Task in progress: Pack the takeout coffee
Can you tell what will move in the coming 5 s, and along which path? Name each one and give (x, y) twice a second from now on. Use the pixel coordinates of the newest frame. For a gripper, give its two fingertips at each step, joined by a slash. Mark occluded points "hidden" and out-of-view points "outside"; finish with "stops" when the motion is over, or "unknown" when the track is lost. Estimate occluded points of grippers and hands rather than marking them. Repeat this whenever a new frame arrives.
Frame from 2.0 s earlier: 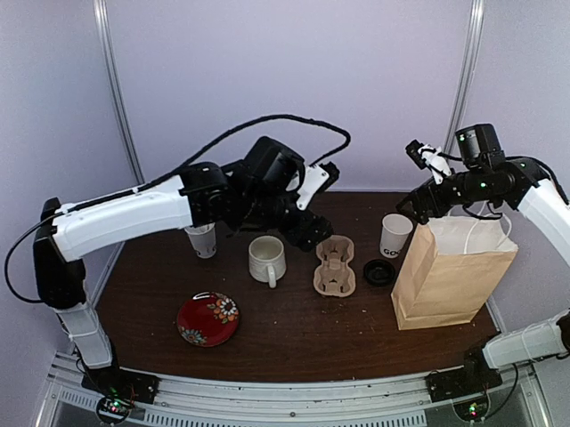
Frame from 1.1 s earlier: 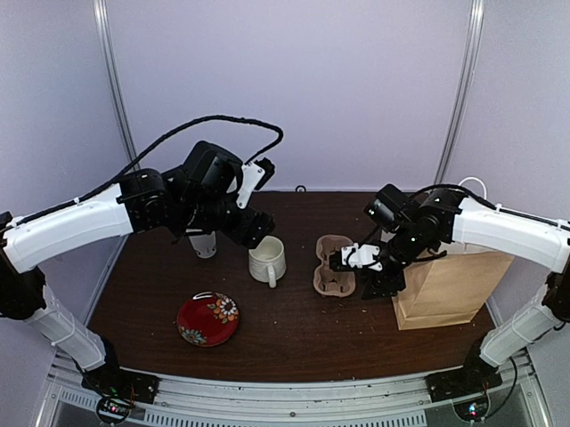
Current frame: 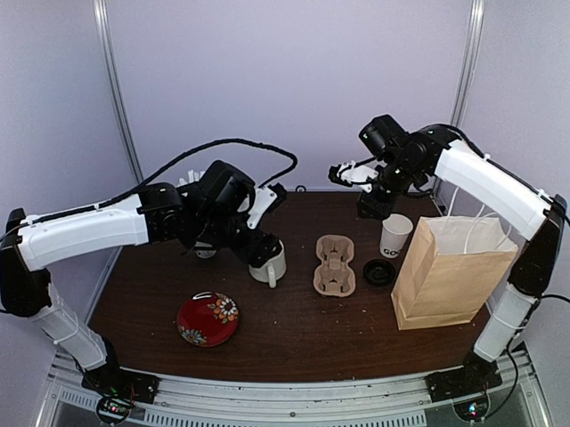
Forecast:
white paper coffee cup: (395, 236) (395, 236) (395, 236) (393, 228) (372, 233) (324, 277) (298, 313) (297, 320) stops
robot's left gripper: (258, 231)/(280, 250) (250, 237)/(273, 256) (252, 239)/(274, 257) (252, 239)/(274, 257) (246, 222)/(270, 241) (201, 189)/(230, 203) (200, 192)/(229, 205) (200, 197)/(229, 211) (202, 200)/(231, 215) (207, 204)/(237, 221) (210, 208)/(242, 226)
robot's right gripper: (361, 215)/(367, 202) (371, 220)/(381, 209) (380, 228)/(388, 222) (385, 227)/(385, 227) (372, 207)/(373, 207) (333, 276)/(333, 276) (308, 322)/(308, 321) (305, 329)/(305, 329) (316, 329)/(307, 308) (370, 280)/(375, 257) (371, 286)/(375, 270)

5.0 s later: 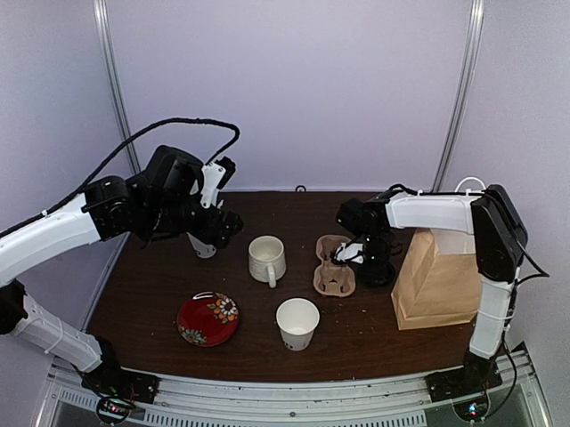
black plastic cup lid: (379, 272) (376, 272) (378, 263) (341, 217) (321, 201) (318, 200) (317, 199) (313, 201) (302, 234) (298, 281) (297, 304)
robot's left gripper: (210, 207)/(242, 226) (212, 210)/(244, 228) (218, 209)/(248, 229) (257, 202)/(282, 236) (286, 186)/(307, 236) (298, 182)/(321, 232) (305, 181)/(325, 223) (302, 186)/(321, 222) (289, 222)/(300, 255) (296, 281)/(299, 311) (293, 288)/(295, 317)
robot's right gripper: (371, 286)/(376, 269) (371, 286)/(373, 279) (378, 275)/(379, 272) (343, 220)/(344, 217) (329, 207)/(328, 206) (327, 204)/(326, 204) (326, 206)/(324, 205) (340, 214)/(334, 205) (363, 235)/(371, 222) (366, 227)/(376, 213) (367, 226)/(378, 211)

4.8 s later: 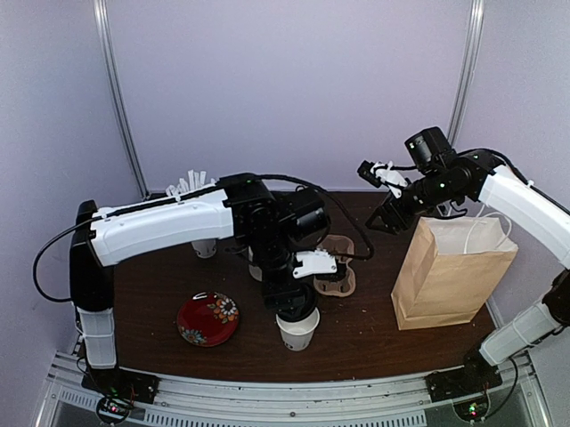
robot's left gripper: (293, 287)/(295, 316) (291, 294)/(293, 323) (294, 296)/(296, 324) (298, 296)/(299, 325) (303, 296)/(304, 333) (282, 280)/(284, 322) (273, 270)/(296, 290) (283, 286)/(303, 293) (281, 299)/(298, 304) (282, 305)/(297, 309) (284, 306)/(298, 309)
robot's right gripper: (368, 226)/(378, 211) (367, 226)/(378, 211) (367, 228)/(377, 213) (366, 229)/(376, 215) (365, 230)/(375, 216) (364, 231)/(374, 217) (345, 283)/(351, 276) (333, 311)/(339, 306) (326, 316)/(333, 312) (322, 319)/(328, 317) (324, 319)/(330, 319)

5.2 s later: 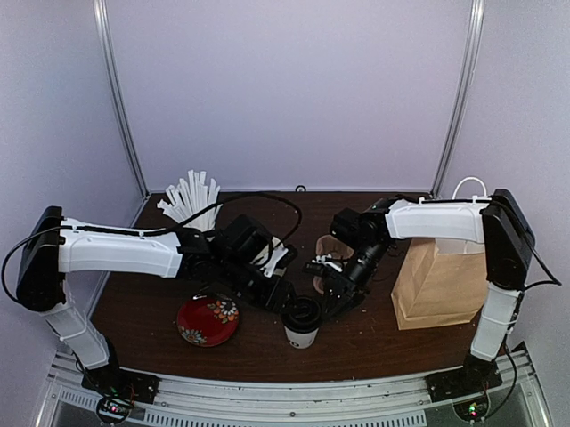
white paper coffee cup: (301, 323) (300, 319) (300, 319) (300, 319) (300, 319) (300, 318) (299, 314) (297, 311) stops
black plastic cup lid: (301, 313) (300, 310) (300, 309) (300, 309) (300, 309) (300, 308) (299, 304) (297, 300) stops
robot's left gripper: (283, 305)/(299, 309) (279, 286)/(300, 297) (272, 277)/(293, 284) (283, 286)/(300, 291) (286, 292)/(299, 296) (287, 293)/(298, 296) (275, 291)/(294, 297) (276, 279)/(294, 285) (257, 287)/(273, 287) (268, 308)/(280, 304) (273, 311)/(285, 307)
robot's right gripper: (324, 318)/(330, 318) (317, 298)/(324, 295) (324, 314)/(334, 310) (316, 321)/(326, 314) (314, 322)/(325, 316) (317, 320)/(330, 315) (319, 303)/(331, 294) (318, 305)/(330, 295) (318, 293)/(326, 287) stops

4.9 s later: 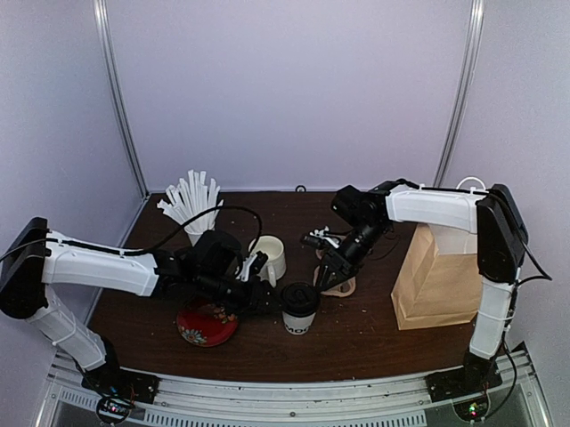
robot's left gripper: (273, 311)/(285, 307) (272, 314)/(284, 310) (271, 312)/(285, 309) (273, 272)/(293, 275) (255, 243)/(279, 250) (248, 247)/(272, 253) (221, 223)/(253, 238) (238, 195)/(266, 221) (306, 248)/(312, 283) (306, 270)/(307, 309) (302, 279)/(302, 314)
robot's right gripper: (318, 290)/(324, 288) (316, 292)/(323, 291) (316, 290)/(323, 290) (318, 269)/(326, 268) (348, 113)/(363, 118) (351, 86)/(366, 101) (339, 143)/(356, 152) (366, 179)/(376, 164) (374, 209)/(381, 188) (389, 229)/(391, 203) (391, 235)/(393, 210)

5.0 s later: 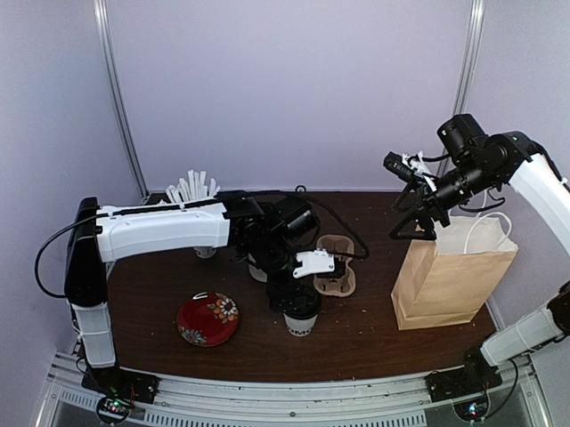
white paper coffee cup: (301, 311) (301, 310) (301, 310) (277, 293) (187, 281) (161, 286) stops
black plastic cup lid: (301, 301) (302, 299) (301, 299) (276, 283) (184, 271) (158, 275) stops
brown cardboard cup carrier: (335, 266) (335, 266) (335, 266) (335, 266) (335, 266) (335, 266) (335, 266) (335, 266) (335, 266) (335, 266) (337, 280)
robot's left gripper: (302, 279)/(302, 314) (304, 284)/(304, 313) (303, 284)/(303, 312) (276, 265)/(280, 295) (171, 257)/(191, 276) (144, 265)/(169, 277) (142, 239)/(174, 252) (240, 211)/(263, 233) (249, 218)/(275, 233) (212, 210)/(244, 223) (202, 216)/(238, 231)
robot's right gripper: (391, 235)/(393, 210) (391, 238)/(394, 214) (390, 238)/(392, 214) (388, 238)/(390, 215) (384, 237)/(386, 216) (383, 235)/(385, 213) (414, 182)/(421, 167) (440, 202)/(450, 189) (381, 256)/(381, 236) (347, 279)/(348, 275) (324, 303)/(323, 300)

